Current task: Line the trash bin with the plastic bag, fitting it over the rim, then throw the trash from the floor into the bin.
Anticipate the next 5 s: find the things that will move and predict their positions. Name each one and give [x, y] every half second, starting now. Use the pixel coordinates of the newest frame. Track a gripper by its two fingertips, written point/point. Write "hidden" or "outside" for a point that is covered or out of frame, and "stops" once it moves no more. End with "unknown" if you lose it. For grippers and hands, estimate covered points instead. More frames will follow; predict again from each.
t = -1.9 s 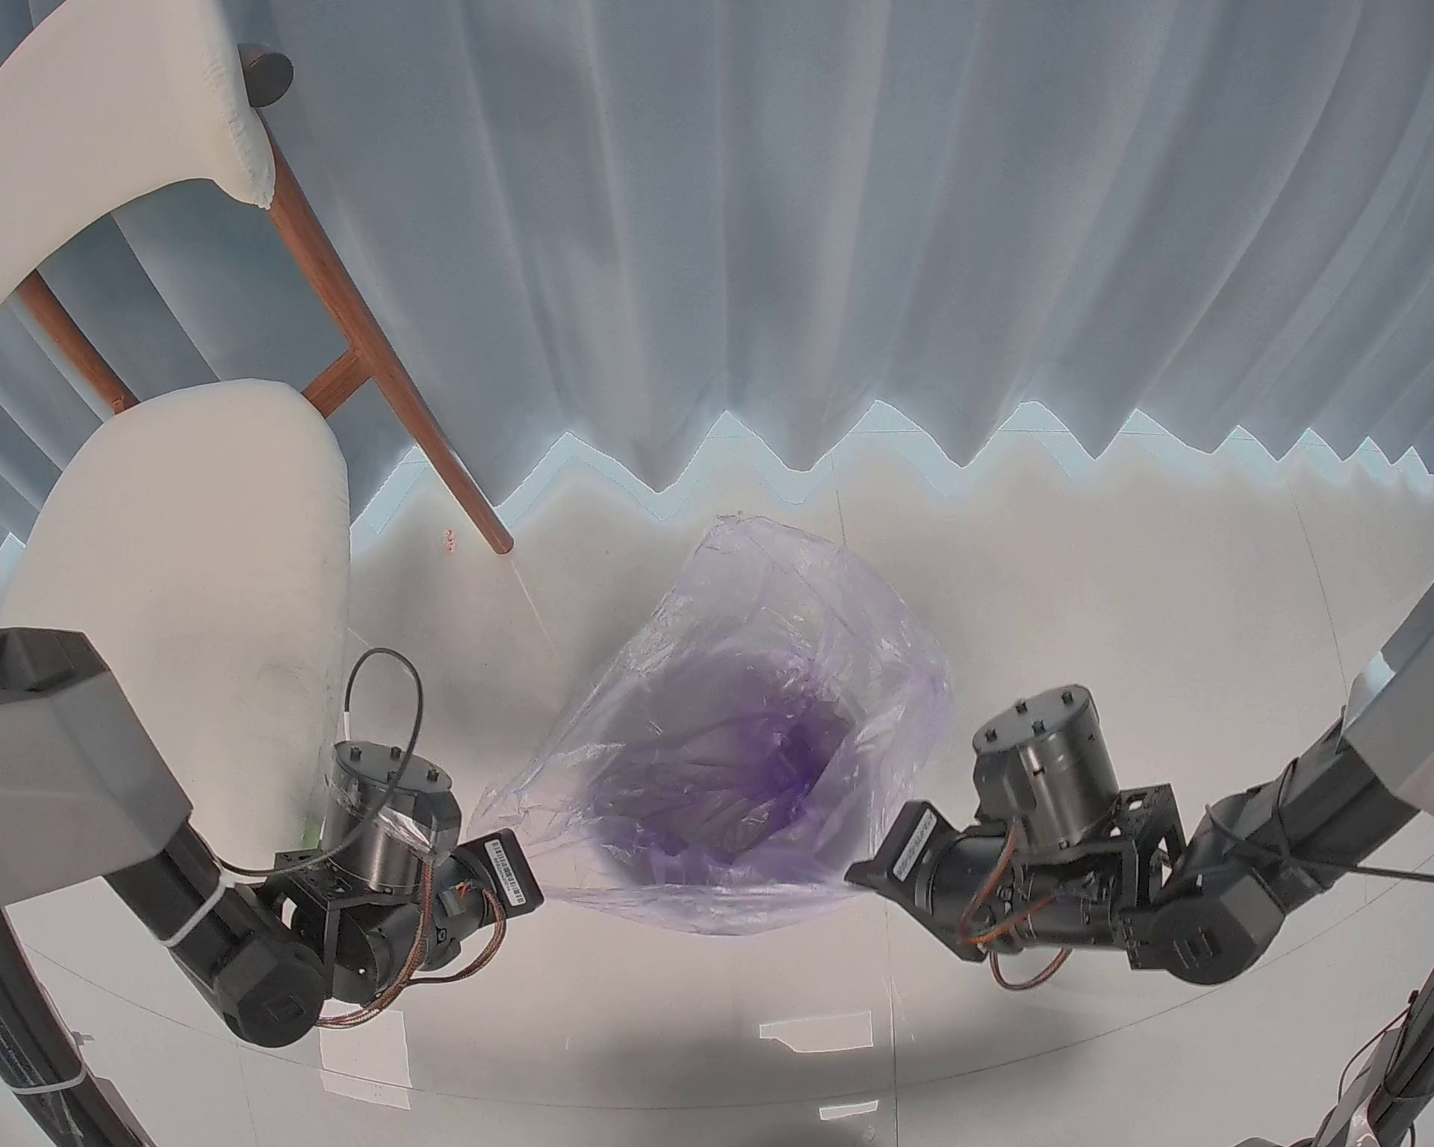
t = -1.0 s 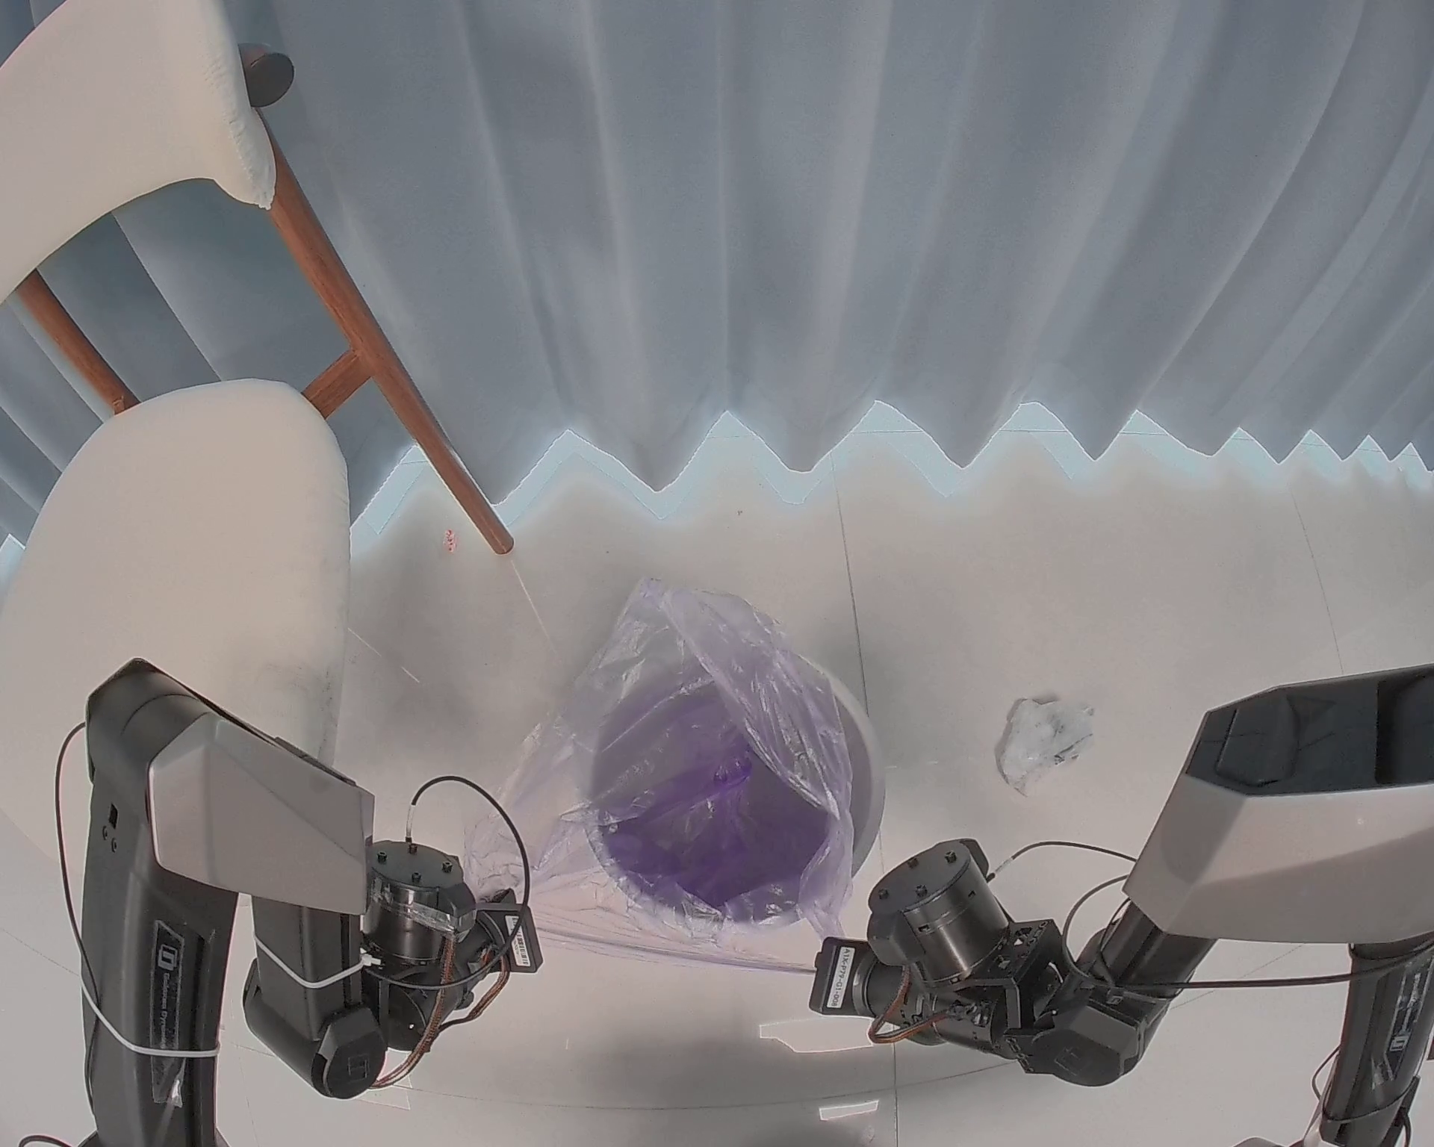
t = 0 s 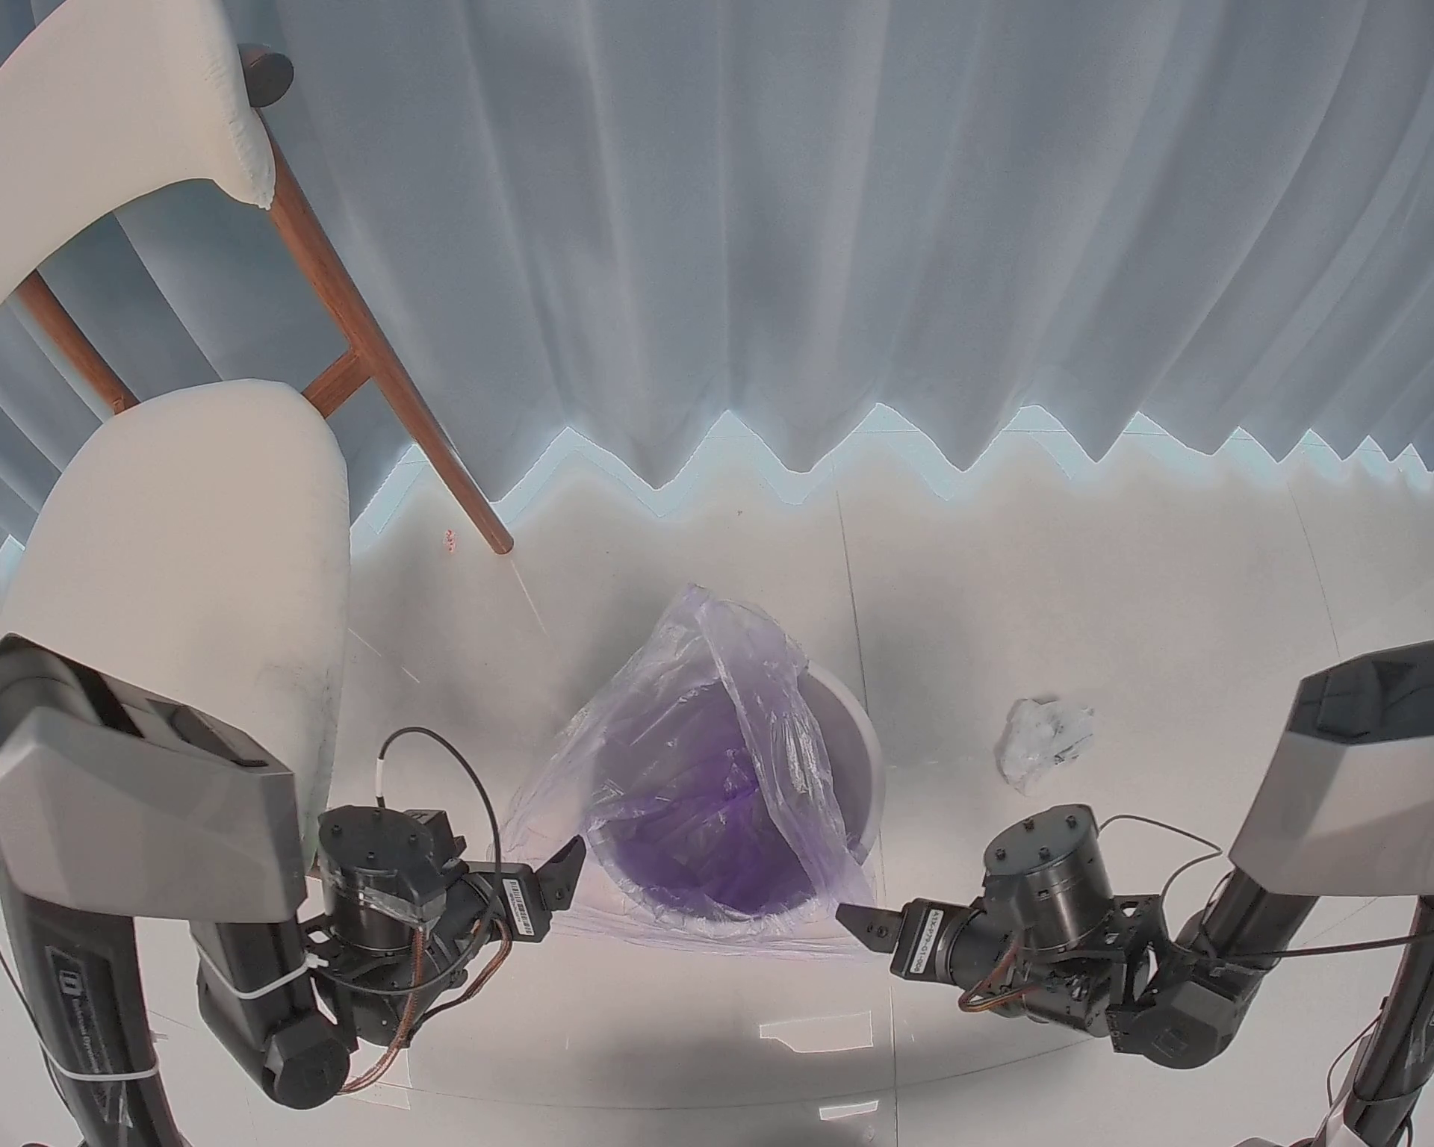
purple plastic bag: [699, 789] [699, 789] [699, 789] [706, 791] [715, 793] [721, 779] stops
robot's left gripper: [466, 846]/[577, 848] [483, 754]/[601, 761] [534, 720]/[644, 739] [547, 724]/[656, 743] [609, 688]/[615, 688] [622, 650]/[627, 650] [607, 640]/[612, 640] [609, 655]/[614, 655] [634, 629]/[639, 629] [637, 566]/[642, 566] [615, 569]/[620, 569]
robot's right gripper: [849, 913]/[950, 928] [834, 814]/[936, 822] [785, 775]/[888, 777] [833, 765]/[839, 765] [875, 723]/[880, 725] [905, 664]/[909, 666] [901, 651]/[904, 653] [906, 663]/[910, 666] [903, 655]/[906, 657] [894, 644]/[896, 647] [881, 661]/[884, 665]

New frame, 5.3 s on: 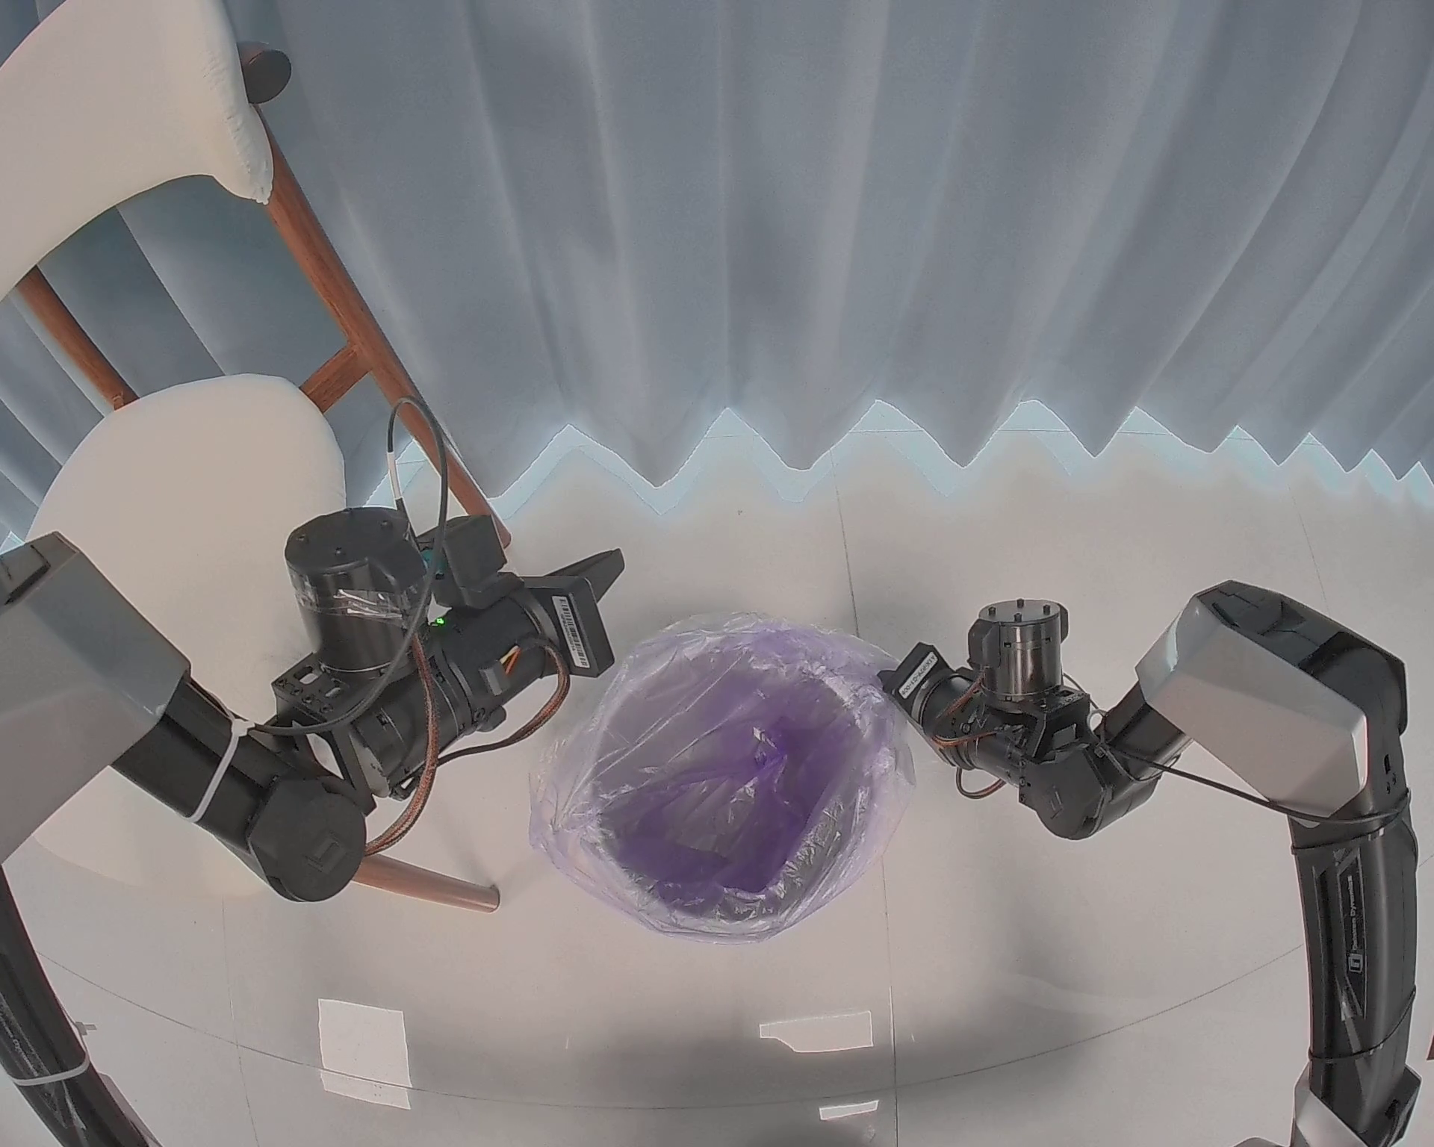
purple plastic bag: [726, 775] [726, 775] [726, 771] [726, 699] [723, 662] stops
white trash bin: [735, 786] [735, 786] [735, 786] [735, 713] [735, 677] stops
white chair with wooden legs: [204, 470] [204, 470] [204, 470] [218, 419] [225, 393] stops
robot's left gripper: [613, 563]/[618, 563] [604, 562]/[609, 562] [566, 592]/[571, 592] [535, 631]/[540, 630] [507, 568]/[510, 564] [522, 609]/[526, 605] [524, 623]/[527, 620] [526, 635]/[529, 632] [522, 648]/[525, 645] [518, 653]/[521, 650] [502, 662]/[505, 659]
robot's right gripper: [883, 682]/[886, 686] [883, 689]/[898, 706] [912, 652]/[967, 729] [871, 727]/[937, 799] [844, 683]/[910, 752] [878, 706]/[882, 710] [901, 772]/[905, 776] [886, 799]/[890, 801] [875, 753]/[947, 798] [883, 686]/[961, 750] [819, 688]/[902, 746]

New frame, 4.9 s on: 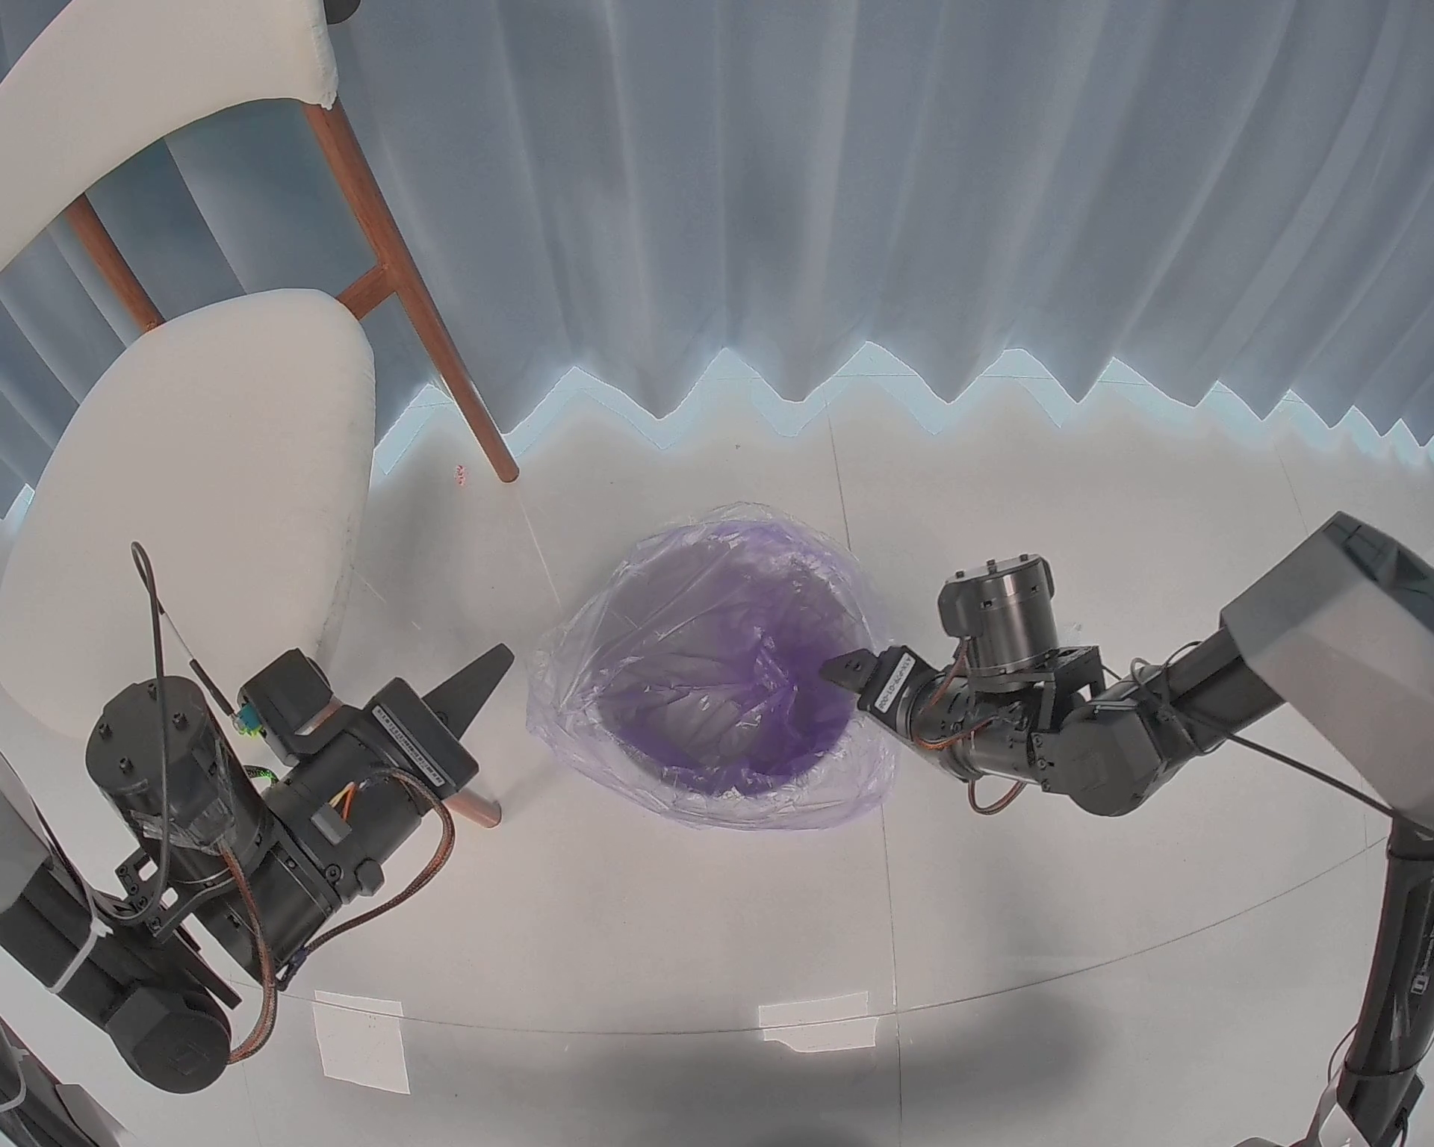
purple plastic bag: [721, 670] [719, 668] [744, 677] [796, 724] [820, 767] [830, 787] [833, 790] [834, 789] [829, 769] [829, 751] [837, 694]
white trash bin: [735, 672] [735, 672] [755, 679] [810, 721] [835, 759] [842, 776] [842, 779] [842, 780] [843, 773] [843, 754] [835, 702]
robot's left gripper: [504, 662]/[508, 659] [498, 659]/[502, 656] [503, 661]/[507, 658] [568, 744]/[570, 742] [572, 753]/[574, 750] [568, 829]/[593, 824] [601, 845]/[667, 837] [638, 846]/[642, 845] [586, 812]/[589, 810] [571, 808]/[574, 807] [528, 798]/[591, 770]
robot's right gripper: [829, 676]/[913, 737] [820, 704]/[852, 724] [879, 691]/[892, 694] [939, 705]/[952, 705] [968, 740]/[980, 739] [975, 743]/[987, 742] [974, 745]/[986, 743] [974, 740]/[985, 738] [970, 732]/[981, 730] [977, 711]/[986, 712] [988, 701]/[997, 704]

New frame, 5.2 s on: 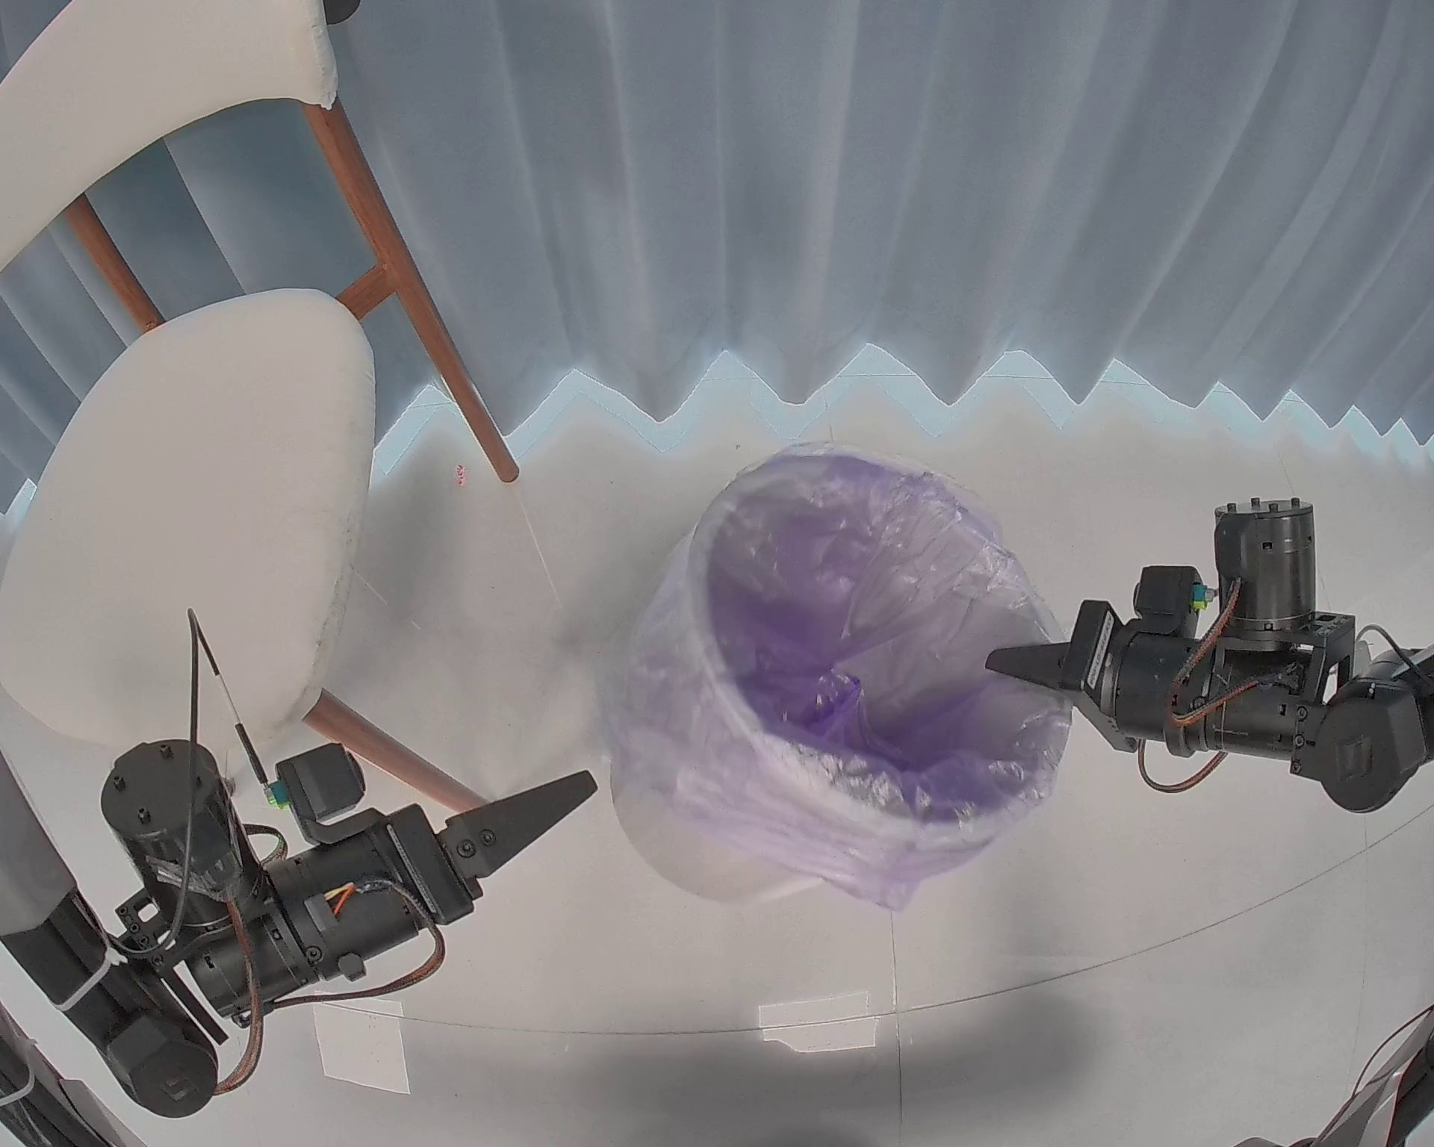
purple plastic bag: [840, 672] [793, 641] [780, 650] [766, 631] [757, 613] [772, 581] [804, 547] [815, 543] stops
white trash bin: [831, 681] [804, 636] [791, 641] [781, 625] [775, 609] [790, 578] [818, 543] [828, 538] stops
robot's left gripper: [527, 814]/[588, 788] [614, 867]/[682, 851] [653, 841]/[727, 822] [677, 815]/[681, 813] [616, 810]/[620, 808] [580, 804]/[637, 775] [664, 853]/[755, 846] [773, 844]/[873, 836] [794, 786]/[883, 762] [834, 768]/[839, 766] [790, 762]/[795, 760]
robot's right gripper: [994, 667]/[1003, 675] [952, 671]/[961, 682] [939, 680]/[949, 691] [927, 663]/[936, 674] [931, 640]/[940, 652] [937, 630]/[945, 644] [948, 622]/[954, 638] [954, 634]/[960, 652] [952, 659]/[958, 676] [956, 652]/[961, 670] [950, 647]/[955, 665]

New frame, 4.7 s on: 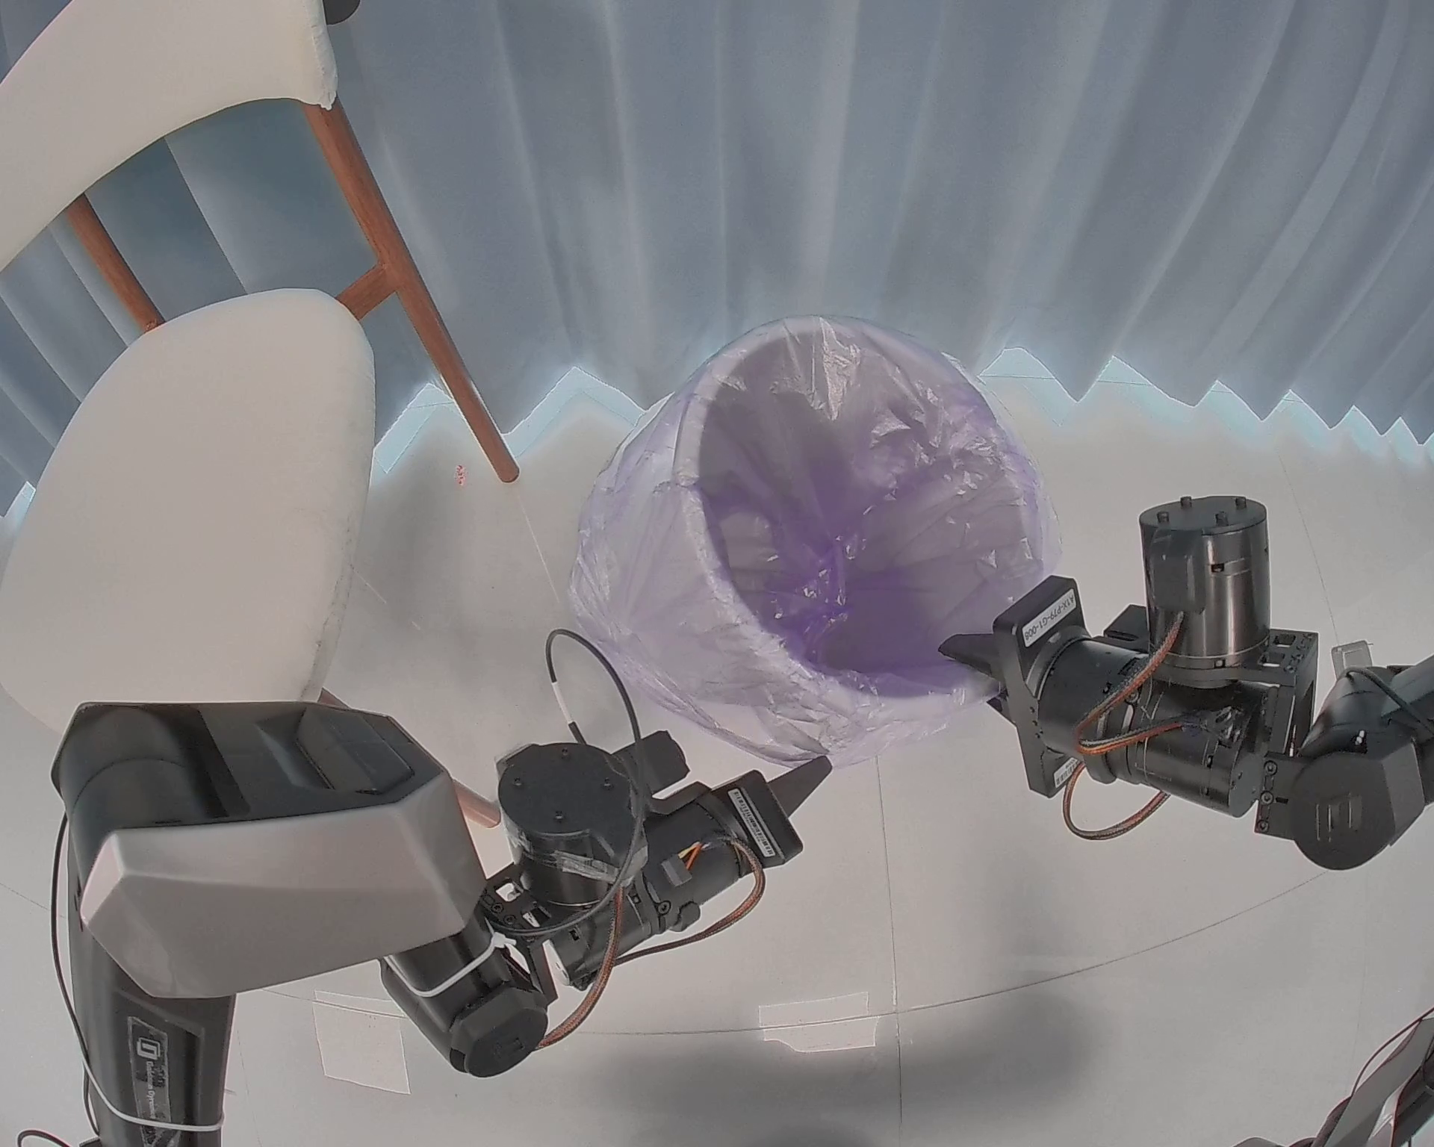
purple plastic bag: [816, 540] [822, 542] [848, 565] [842, 636] [836, 670] [825, 703] [827, 713] [828, 707] [799, 723] [815, 804] [811, 812]
white trash bin: [829, 535] [834, 535] [856, 556] [847, 630] [836, 675] [826, 710] [828, 721] [828, 717] [796, 737] [800, 817] [800, 823]
robot's left gripper: [819, 768]/[824, 766] [777, 766]/[788, 761] [717, 807]/[806, 769] [613, 861]/[701, 824] [617, 805]/[732, 739] [645, 814]/[765, 759] [701, 808]/[718, 801] [686, 800]/[701, 793] [648, 765]/[663, 762] [640, 796]/[655, 799] [634, 787]/[649, 789]
robot's right gripper: [950, 653]/[956, 671] [952, 652]/[957, 670] [974, 652]/[982, 667] [959, 711]/[970, 721] [961, 715]/[974, 720] [960, 724]/[974, 727] [960, 718]/[974, 722] [919, 713]/[1013, 741] [1010, 693]/[1081, 728] [1006, 675]/[1087, 675] [996, 706]/[1070, 724]

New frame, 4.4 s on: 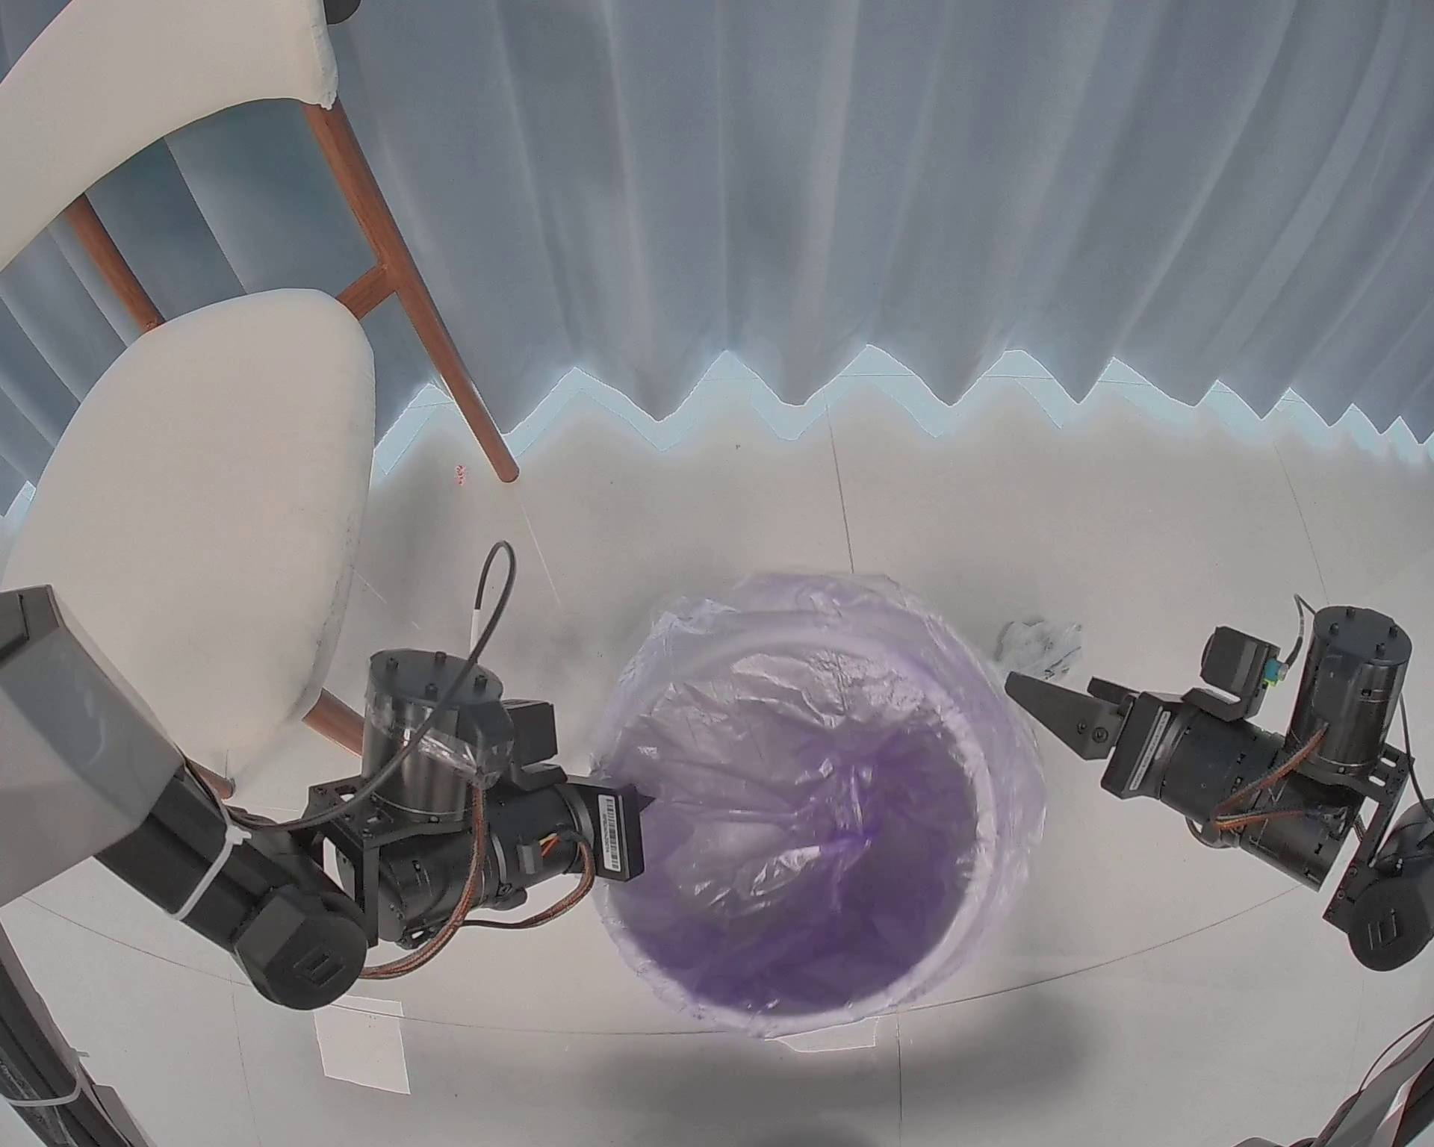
purple plastic bag: [816, 802] [812, 810] [808, 818] [804, 827] [819, 814] [823, 809] [804, 796] [789, 784] [797, 771] [791, 731] [777, 683]
white trash bin: [800, 815] [800, 822] [800, 829] [800, 836] [818, 828] [823, 824] [804, 812] [793, 802] [798, 788] [795, 741] [788, 686]
robot's left gripper: [641, 785]/[656, 787] [633, 794]/[648, 796] [640, 769]/[655, 771] [648, 753]/[663, 755] [669, 726]/[684, 729] [672, 724]/[687, 727] [652, 712]/[667, 714] [651, 697]/[667, 698] [651, 677]/[666, 678] [642, 668]/[657, 669] [647, 599]/[662, 597]
robot's right gripper: [1015, 690]/[1094, 696] [991, 695]/[1070, 703] [995, 743]/[1059, 779] [1000, 765]/[1006, 768] [1003, 748]/[1007, 751] [1002, 746]/[1007, 751] [994, 790]/[1047, 841] [961, 855]/[1020, 893] [944, 845]/[1008, 884] [987, 797]/[1045, 845] [1100, 701]/[1140, 768]

